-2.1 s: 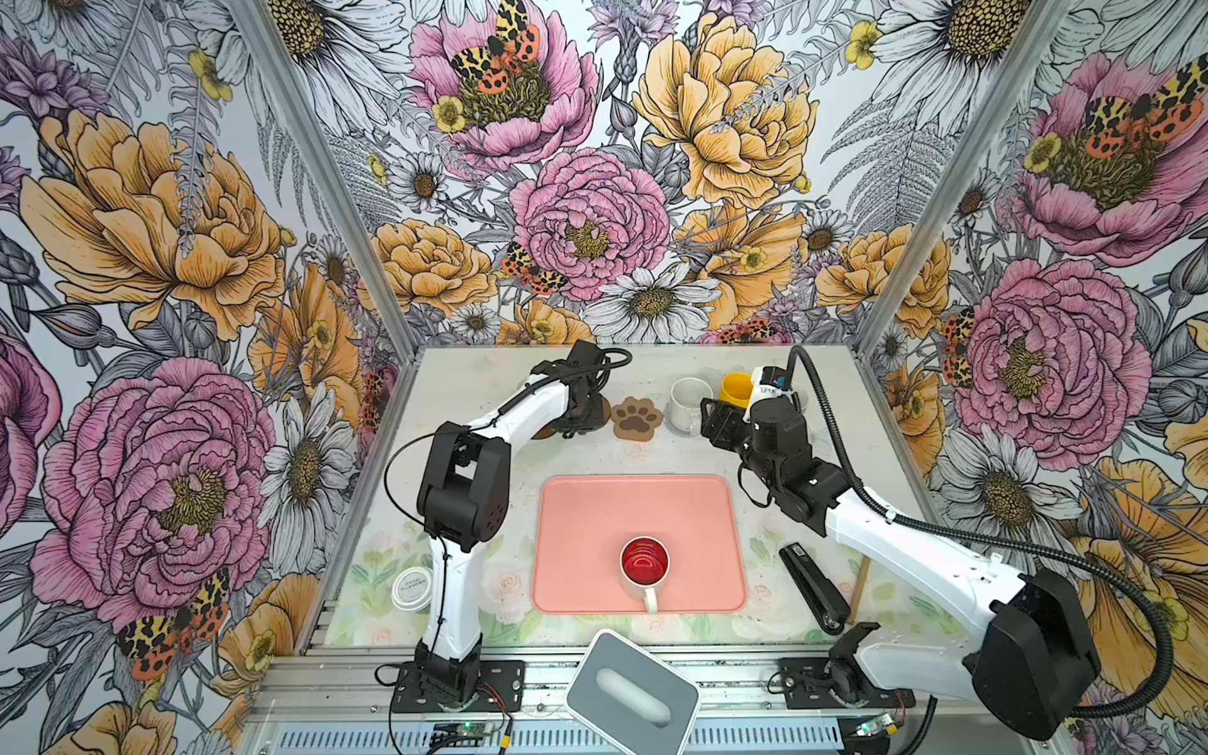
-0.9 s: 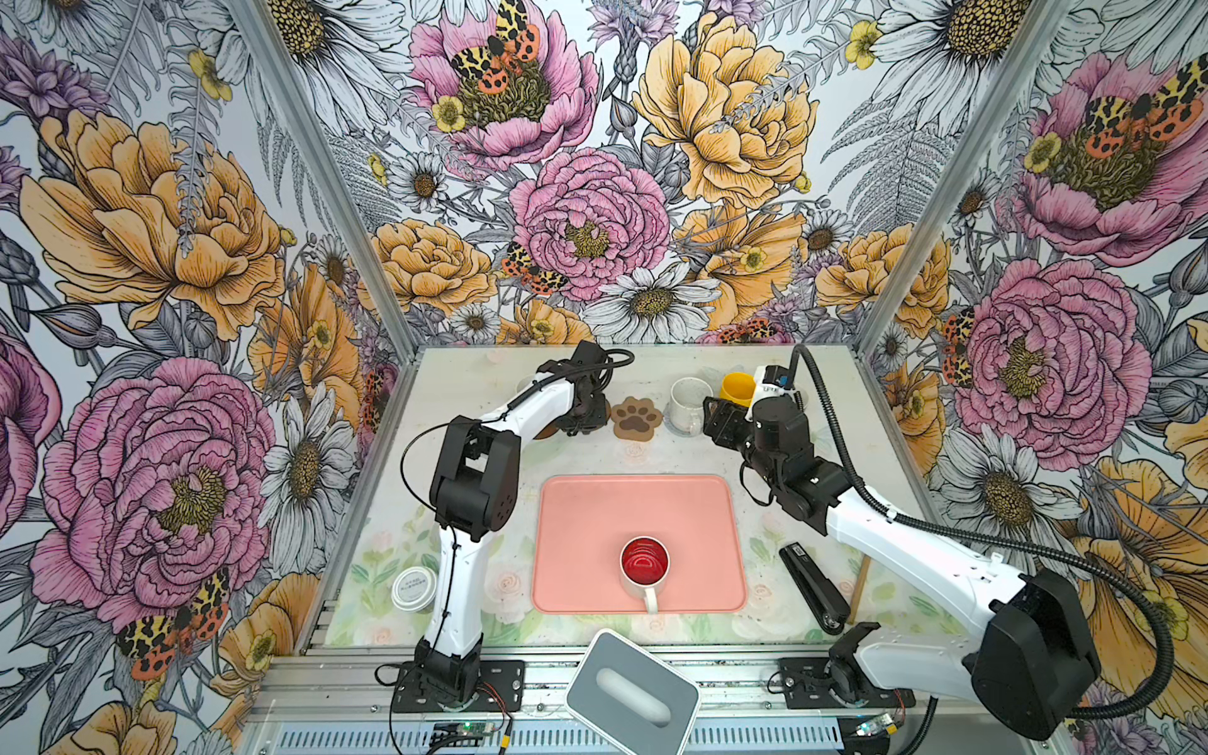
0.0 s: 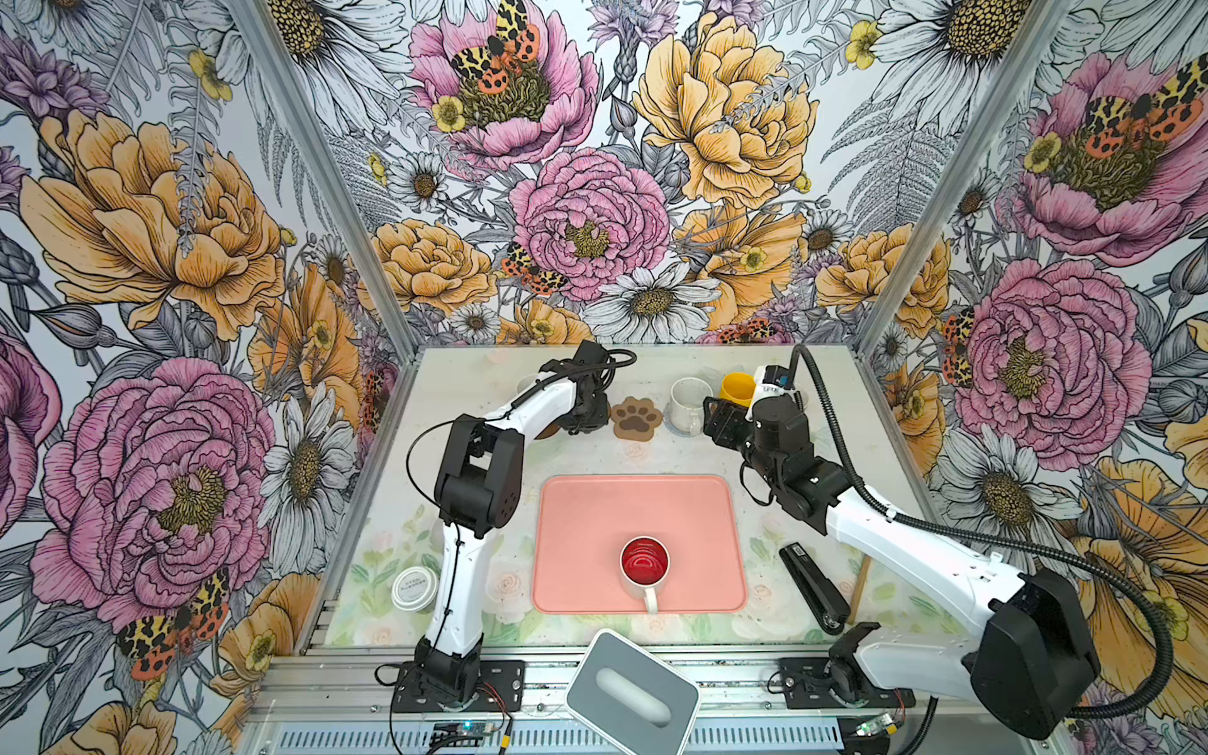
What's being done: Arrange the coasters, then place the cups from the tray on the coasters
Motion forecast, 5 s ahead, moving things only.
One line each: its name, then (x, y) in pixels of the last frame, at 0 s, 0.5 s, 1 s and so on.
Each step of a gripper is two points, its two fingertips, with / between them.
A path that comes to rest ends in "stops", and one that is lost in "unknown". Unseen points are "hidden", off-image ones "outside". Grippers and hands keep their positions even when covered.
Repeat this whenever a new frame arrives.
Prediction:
left gripper: (576, 413)/(589, 415) (573, 413)/(594, 415) (571, 410)/(598, 413) (570, 405)/(601, 409) (562, 398)/(596, 403) (579, 407)/(615, 415) (581, 418)/(619, 428) (562, 422)/(600, 432) (544, 426)/(581, 437) stops
right gripper: (704, 425)/(710, 400) (706, 425)/(712, 398) (705, 425)/(711, 399) (704, 425)/(710, 400) (695, 430)/(701, 404) (668, 440)/(672, 413) (650, 474)/(651, 444) (644, 522)/(645, 489) (639, 570)/(639, 535) (638, 586)/(639, 550) (639, 593)/(641, 558)

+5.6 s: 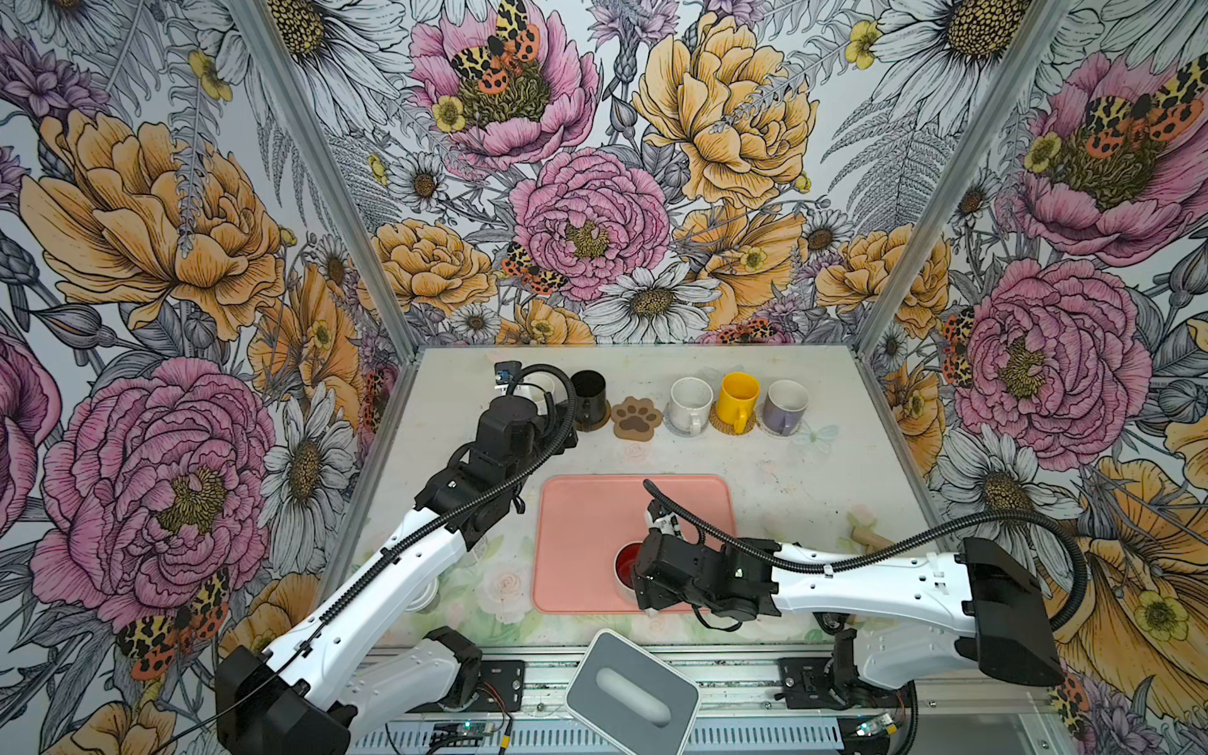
white mug with red interior: (638, 572) (638, 571) (638, 570) (638, 569) (638, 566) (638, 564) (640, 560) (640, 540) (641, 516) (642, 481) (642, 423)
left gripper: (532, 428)/(572, 438) (532, 428)/(572, 438) (532, 428)/(572, 438) (532, 428)/(571, 437) (530, 427)/(570, 436) (530, 427)/(570, 436) (528, 427)/(568, 436) (525, 424)/(564, 434) (521, 421)/(559, 431) (515, 420)/(554, 429) (504, 424)/(543, 434)
right gripper: (640, 602)/(644, 568) (639, 603)/(646, 572) (638, 604)/(648, 577) (637, 602)/(649, 582) (636, 598)/(647, 587) (634, 595)/(644, 587) (634, 590)/(644, 582) (635, 569)/(644, 561) (636, 543)/(645, 536) (636, 508)/(646, 500) (635, 448)/(644, 442)

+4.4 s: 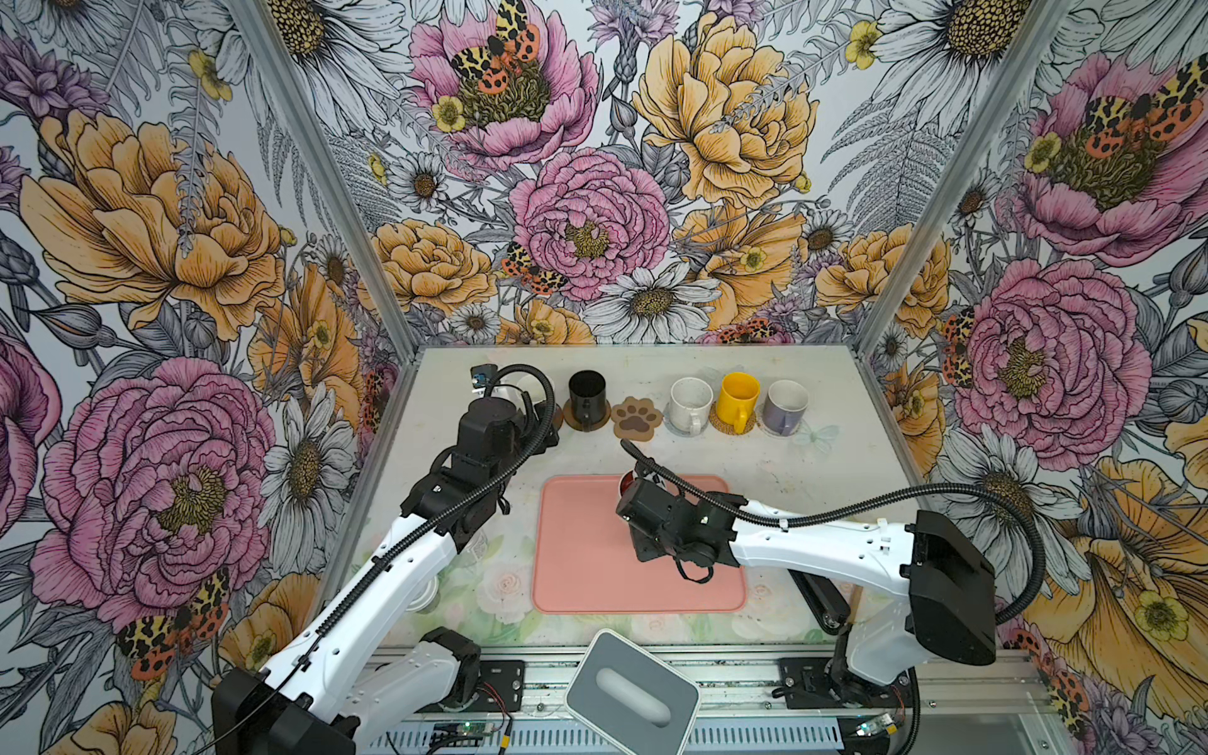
white mug with red interior: (642, 496) (642, 432) (642, 398) (642, 387) (638, 396) (640, 405) stops
left gripper: (517, 419)/(555, 428) (506, 423)/(546, 433) (496, 428)/(536, 437) (490, 430)/(532, 440) stops
right gripper: (636, 523)/(646, 515) (635, 458)/(645, 451) (635, 421)/(644, 416) (635, 407)/(645, 404) (633, 415)/(642, 411) (634, 422)/(644, 418) (634, 425)/(644, 421) stops

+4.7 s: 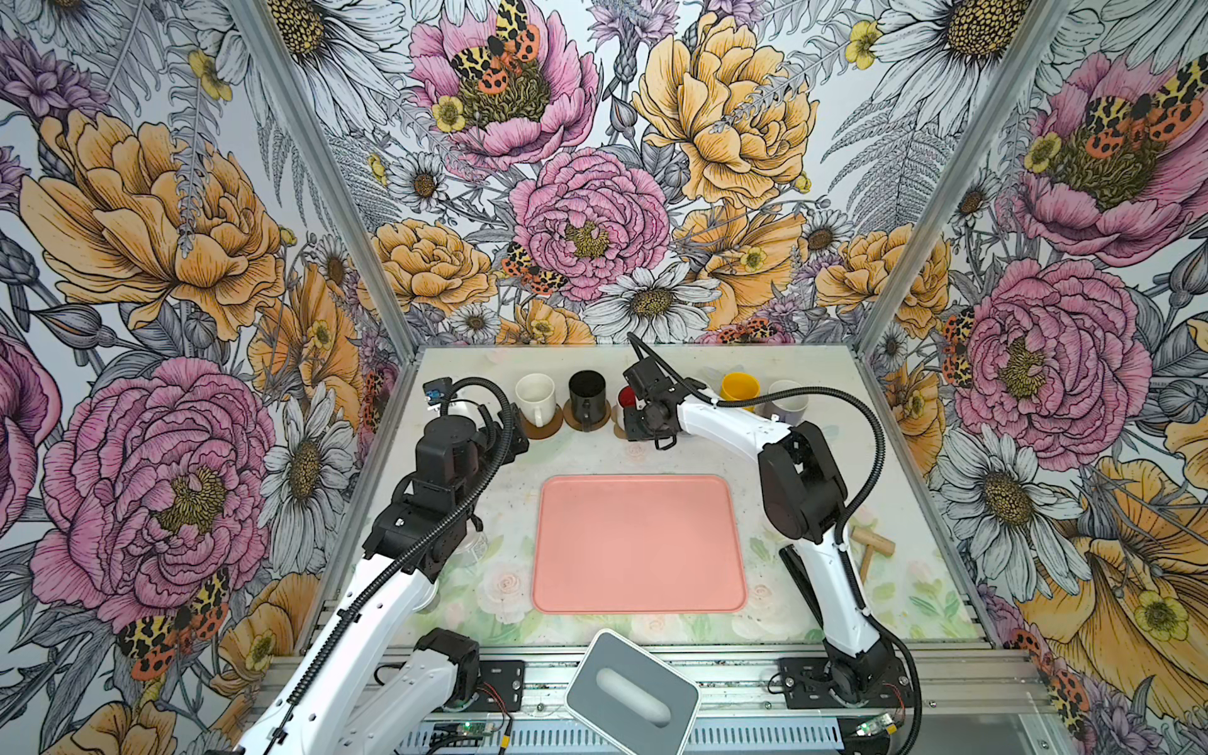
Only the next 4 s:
left gripper: (483, 430)/(525, 440) (481, 430)/(523, 440) (466, 430)/(510, 437) (451, 430)/(496, 434) (436, 447)/(488, 444) (427, 462)/(481, 453) (430, 456)/(489, 441) (438, 447)/(495, 435) (442, 442)/(496, 430)
right gripper: (629, 428)/(649, 419) (629, 434)/(651, 423) (674, 442)/(695, 427) (719, 449)/(740, 430) (770, 447)/(805, 437) (783, 445)/(823, 438) (787, 446)/(829, 438) stops

